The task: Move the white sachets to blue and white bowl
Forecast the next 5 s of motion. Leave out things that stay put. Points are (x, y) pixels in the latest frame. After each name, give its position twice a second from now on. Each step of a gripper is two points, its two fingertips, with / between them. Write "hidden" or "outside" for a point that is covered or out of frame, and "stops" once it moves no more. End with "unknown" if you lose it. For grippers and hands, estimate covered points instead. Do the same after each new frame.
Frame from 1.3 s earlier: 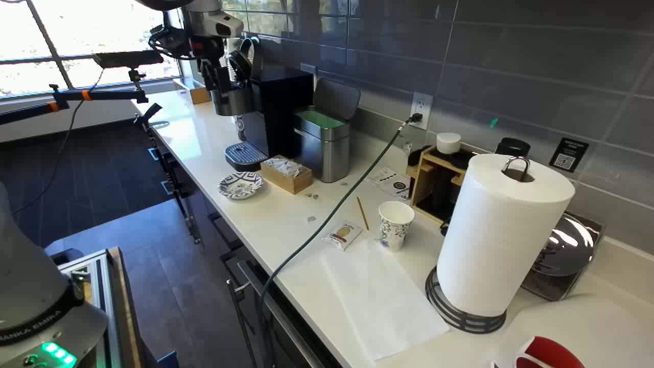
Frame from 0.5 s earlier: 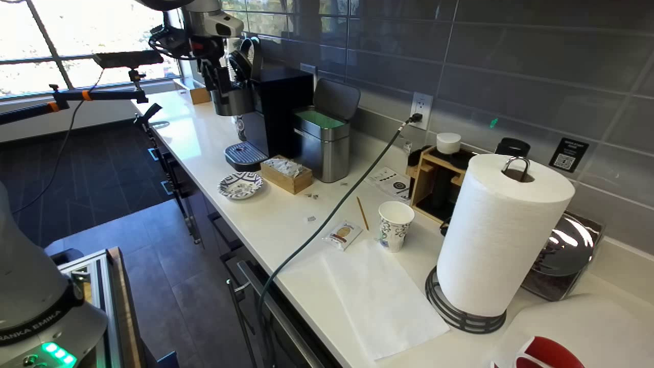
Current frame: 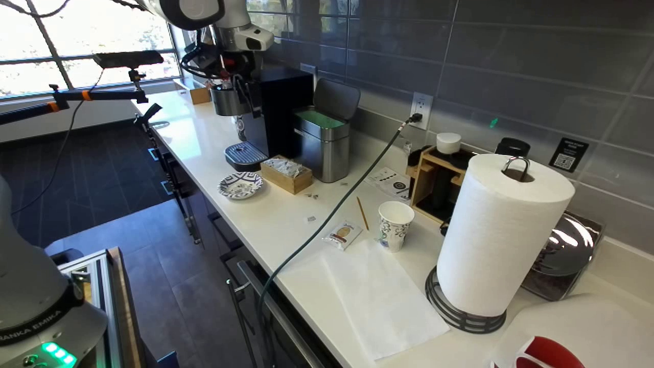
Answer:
gripper: (257, 117)/(244, 104) (288, 137)/(273, 125) (297, 143)/(282, 133) (307, 184)/(292, 171) (303, 221)/(294, 203) (300, 220)/(291, 201) (298, 224)/(289, 205) (306, 222)/(294, 206) (316, 225)/(303, 211) (309, 220)/(296, 208) (312, 217)/(299, 205)

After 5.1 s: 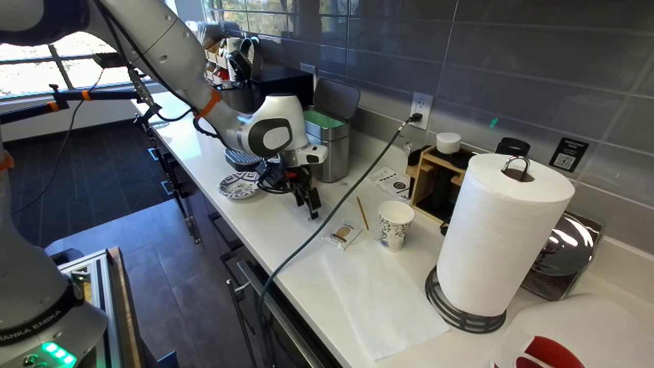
small white sachet: (311, 219) (311, 219) (311, 219) (311, 220) (291, 210) (268, 200) (242, 189) (219, 179) (238, 180) stops
gripper: (315, 217)/(301, 206) (318, 224)/(305, 211) (316, 228)/(306, 214) (315, 227)/(312, 222) (309, 222)/(309, 222) (267, 202)/(266, 202) (223, 187)/(223, 187) (219, 181)/(219, 181) (241, 175)/(234, 174) (267, 164)/(247, 160) (304, 155)/(282, 152)

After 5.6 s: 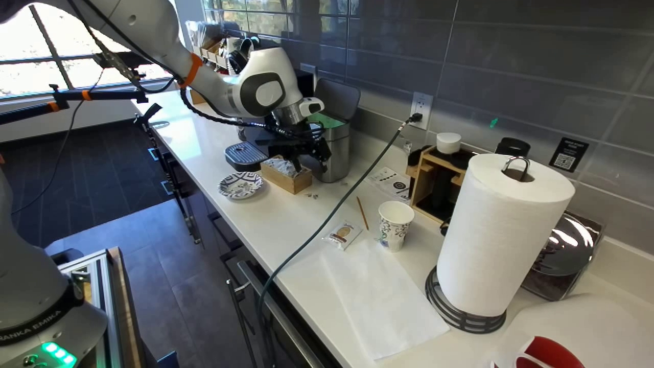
gripper: (325, 171)/(300, 171) (318, 181)/(291, 180) (318, 192)/(291, 190) (319, 193)/(291, 191) (316, 196)/(289, 194) (314, 194)/(287, 194) (313, 194)/(287, 197) (318, 189)/(293, 193) (323, 191)/(299, 196) (322, 196)/(306, 199) (317, 197)/(315, 198)

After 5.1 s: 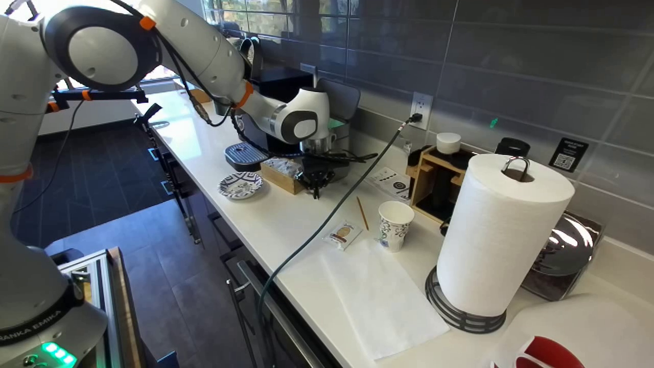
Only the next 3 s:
small white sachet: (316, 196) (314, 186) (296, 170) (252, 177) (223, 182) (232, 178) (240, 179)
gripper: (316, 198)/(316, 198) (316, 186)/(315, 186) (301, 170)/(300, 170) (253, 177)/(252, 177) (223, 182)/(222, 182) (230, 177)/(230, 177) (253, 176)/(240, 179)

